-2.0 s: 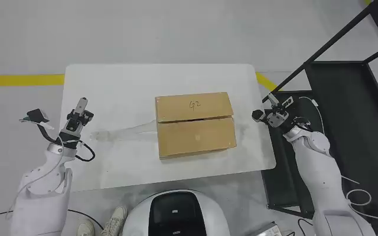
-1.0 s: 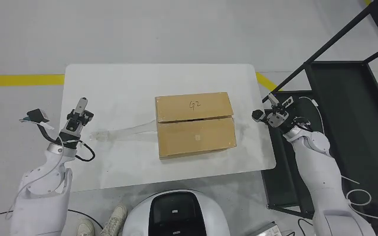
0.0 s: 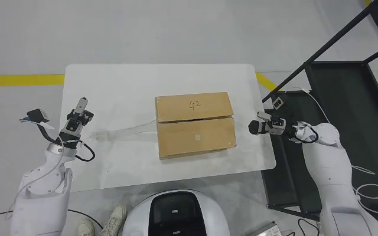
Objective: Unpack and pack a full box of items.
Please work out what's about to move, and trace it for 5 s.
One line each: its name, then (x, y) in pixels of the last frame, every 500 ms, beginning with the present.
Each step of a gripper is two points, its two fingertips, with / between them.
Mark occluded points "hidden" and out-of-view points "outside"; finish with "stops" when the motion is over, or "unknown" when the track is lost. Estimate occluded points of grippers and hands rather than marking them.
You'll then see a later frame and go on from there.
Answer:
cardboard box: (196, 125) (196, 125) (196, 125) (196, 125) (196, 126) (196, 129) (196, 132) (196, 132) (196, 133) (197, 138) (197, 138)
robot's right gripper: (259, 113)/(248, 126) (251, 113)/(241, 124) (242, 112)/(234, 122) (234, 114)/(228, 125) (247, 111)/(233, 125) (233, 148)/(226, 154) (220, 176)/(222, 173) (218, 172)/(221, 167) (216, 172)/(218, 167) (240, 133)/(229, 147) (232, 109)/(224, 128)

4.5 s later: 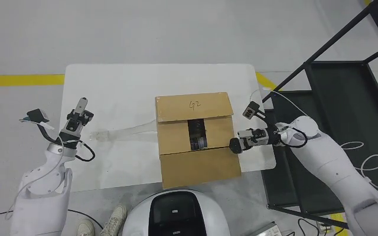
cardboard box: (197, 138) (197, 138) (197, 138) (197, 137) (197, 134) (196, 130) (196, 128) stops
robot's right gripper: (240, 133)/(229, 147) (232, 109)/(224, 128) (231, 96)/(223, 117) (238, 69)/(222, 92) (237, 66)/(222, 89) (233, 58)/(219, 83) (225, 46)/(217, 74) (217, 53)/(215, 80) (218, 51)/(215, 78) (224, 59)/(216, 82) (213, 84)/(209, 101)

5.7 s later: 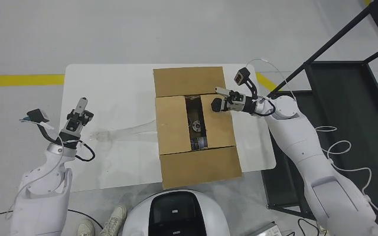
robot's left gripper: (87, 107)/(84, 99) (87, 107)/(84, 99) (87, 107)/(84, 99) (88, 107)/(85, 99) (104, 115)/(107, 119) (108, 116)/(98, 114) (108, 116)/(98, 114) (108, 116)/(98, 114) (103, 110)/(84, 103) (118, 100)/(104, 83) (126, 106)/(133, 88)
robot's right gripper: (217, 88)/(211, 104) (200, 108)/(202, 121) (197, 123)/(201, 132) (199, 125)/(203, 133) (199, 125)/(203, 133) (199, 125)/(203, 133) (186, 127)/(195, 136) (176, 136)/(183, 142) (151, 151)/(157, 152) (138, 152)/(150, 153) (165, 144)/(168, 146)

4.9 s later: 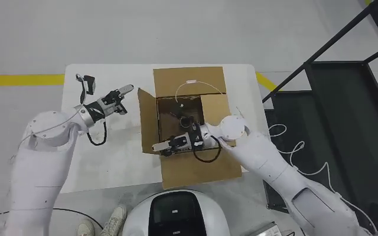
robot's left gripper: (127, 105)/(132, 85) (120, 95)/(119, 77) (150, 106)/(160, 90) (131, 100)/(131, 85) (109, 108)/(108, 92) (96, 101)/(86, 83) (120, 108)/(116, 89) (120, 114)/(123, 95) (117, 104)/(113, 87) (117, 104)/(113, 87) (127, 98)/(122, 84)
robot's right gripper: (154, 148)/(160, 149) (185, 134)/(183, 139) (233, 112)/(218, 121) (234, 109)/(220, 119) (195, 124)/(195, 137) (156, 145)/(160, 149) (141, 150)/(150, 156) (176, 130)/(174, 139) (185, 124)/(181, 132) (188, 122)/(183, 131) (166, 126)/(166, 137)

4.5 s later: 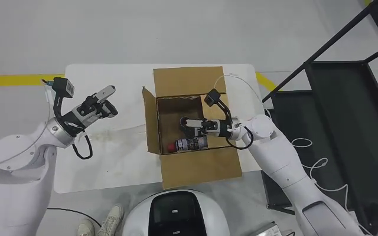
robot's left gripper: (117, 104)/(113, 87) (127, 98)/(122, 84) (142, 100)/(146, 81) (133, 107)/(147, 90) (141, 119)/(163, 107) (152, 119)/(176, 109) (147, 103)/(168, 92) (172, 90)/(196, 81) (188, 94)/(214, 85) (188, 97)/(213, 88) (210, 100)/(237, 96)
robot's right gripper: (188, 122)/(183, 131) (166, 126)/(166, 137) (146, 147)/(152, 154) (169, 130)/(164, 136) (203, 118)/(188, 124) (204, 118)/(190, 125) (208, 119)/(195, 128) (226, 117)/(210, 131) (225, 115)/(210, 130) (217, 121)/(207, 135) (238, 132)/(222, 147)

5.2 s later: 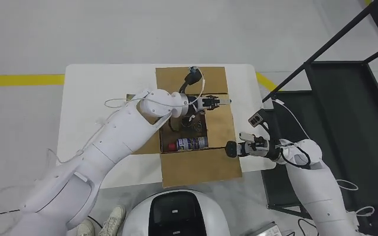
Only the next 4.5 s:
cardboard box: (189, 126) (189, 126) (190, 126) (193, 124) (194, 124) (197, 123) (197, 122) (194, 122) (190, 123) (185, 123)
robot's left gripper: (207, 106)/(231, 101) (204, 108)/(229, 102) (210, 104)/(235, 98) (226, 98)/(249, 94) (227, 103)/(250, 100) (221, 102)/(240, 102) (199, 107)/(214, 111) (180, 107)/(187, 107) (174, 112)/(177, 111) (154, 100)/(148, 99)
robot's right gripper: (242, 134)/(224, 148) (236, 132)/(220, 148) (221, 142)/(212, 157) (216, 147)/(210, 159) (244, 121)/(227, 132) (260, 101)/(245, 116) (259, 95)/(252, 112) (239, 102)/(239, 118) (224, 106)/(226, 122) (230, 100)/(231, 110)

